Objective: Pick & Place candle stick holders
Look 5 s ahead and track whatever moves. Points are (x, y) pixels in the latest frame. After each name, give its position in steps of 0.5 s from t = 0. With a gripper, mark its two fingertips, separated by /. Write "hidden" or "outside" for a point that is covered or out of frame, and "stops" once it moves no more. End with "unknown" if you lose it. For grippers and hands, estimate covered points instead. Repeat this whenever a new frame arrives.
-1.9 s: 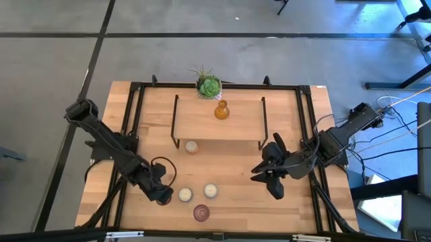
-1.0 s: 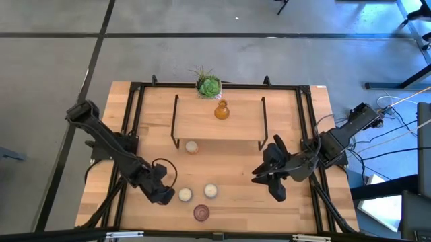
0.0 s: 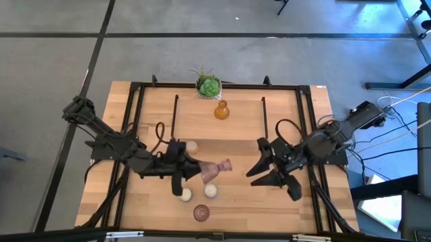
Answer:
pink ribbed glass candlestick holder: (214, 170) (213, 171) (223, 165) (227, 163) (228, 163) (229, 163) (230, 163) (227, 163) (226, 163) (226, 164) (228, 167)
robot's left gripper: (209, 166)/(209, 167) (209, 165)/(209, 166) (216, 158)/(216, 158) (225, 158)/(225, 159) (225, 158)/(225, 159) (226, 155)/(226, 156) (227, 157)/(227, 158) (226, 158)/(226, 159) (226, 155)/(226, 160) (226, 155)/(225, 161) (212, 155)/(212, 164)
robot's right gripper: (252, 183)/(247, 175) (250, 178)/(245, 167) (246, 169)/(241, 158) (246, 171)/(242, 160) (245, 167)/(243, 162) stops

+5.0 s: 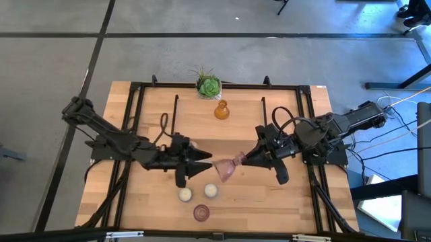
pink ribbed glass candlestick holder: (228, 167) (236, 149) (245, 112) hidden hidden hidden (244, 104) hidden hidden hidden hidden
robot's left gripper: (212, 155)/(212, 164) (190, 152)/(191, 162) (186, 155)/(189, 164) (182, 158)/(183, 168) stops
robot's right gripper: (243, 165)/(242, 163) (249, 145)/(249, 143) (253, 112)/(254, 111) (244, 107)/(245, 106) (246, 100)/(247, 99) (251, 98)/(252, 97) (247, 105)/(248, 103) (247, 104)/(248, 103) (248, 102)/(248, 101) (248, 103)/(248, 101) (250, 105)/(251, 104)

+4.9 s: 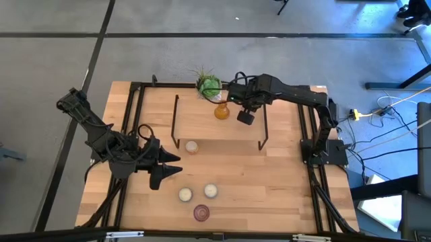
robot's left gripper: (181, 160)/(183, 169) (181, 160)/(182, 170) (180, 160)/(182, 169) (180, 160)/(182, 169) (180, 160)/(182, 170) (180, 162)/(182, 172) (181, 163)/(182, 172) (181, 165)/(182, 175) (192, 170)/(197, 177) (186, 171)/(189, 178) (200, 156)/(202, 163)
robot's right gripper: (250, 104)/(250, 103) (250, 106)/(250, 104) (248, 109)/(249, 107) (248, 109)/(251, 103) (248, 107)/(251, 101) (244, 107)/(246, 101) (236, 108)/(240, 100) (245, 155)/(244, 146) (268, 190)/(265, 180) (278, 201)/(277, 189) (276, 198)/(276, 186)

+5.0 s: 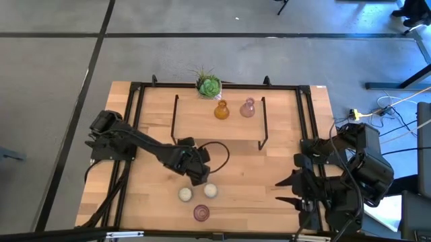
robot's left gripper: (200, 156)/(202, 163) (193, 150)/(195, 157) (194, 149)/(195, 156) (192, 157)/(192, 162) (197, 152)/(197, 157) (194, 147)/(194, 151) (194, 150)/(195, 153) (195, 161)/(195, 161) (194, 155)/(194, 155) stops
robot's right gripper: (276, 198)/(276, 186) (272, 197)/(273, 187) (271, 197)/(273, 186) (270, 195)/(272, 184) (269, 195)/(272, 184) (271, 196)/(273, 186) (272, 198)/(274, 187) (271, 198)/(274, 187) (271, 200)/(273, 189) (278, 212)/(282, 204) (275, 211)/(278, 203)

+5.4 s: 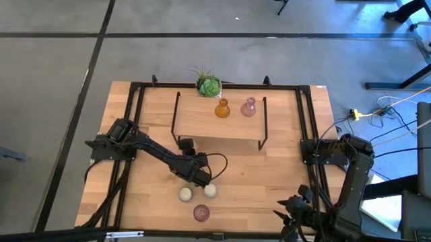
robot's left gripper: (193, 151)/(194, 156) (192, 149)/(193, 155) (195, 155)/(196, 157) (202, 164)/(202, 164) (218, 158)/(218, 158) (220, 134)/(220, 134) (222, 135)/(222, 136) (224, 134)/(224, 134) (225, 134)/(225, 135) (225, 129)/(226, 132) (231, 132)/(233, 137)

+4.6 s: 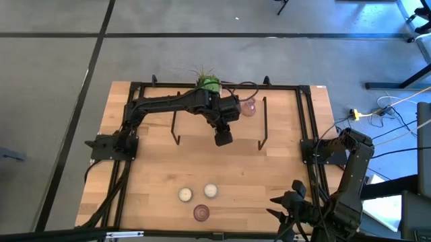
robot's left gripper: (226, 127)/(227, 131) (231, 140)/(233, 145) (218, 190)/(218, 196) (209, 176)/(210, 181) (200, 163)/(202, 167) (210, 154)/(213, 158) (237, 123)/(239, 126) (221, 99)/(223, 101) (208, 117)/(209, 120) (193, 144)/(193, 147) (184, 156)/(184, 159)
robot's right gripper: (267, 209)/(270, 200) (270, 207)/(272, 197) (276, 208)/(275, 197) (252, 179)/(253, 168) (244, 168)/(245, 158) (254, 157)/(255, 148) (279, 135)/(280, 126) (275, 126)/(276, 118) (260, 123)/(261, 116) (247, 132)/(248, 125) (241, 158)/(243, 152)

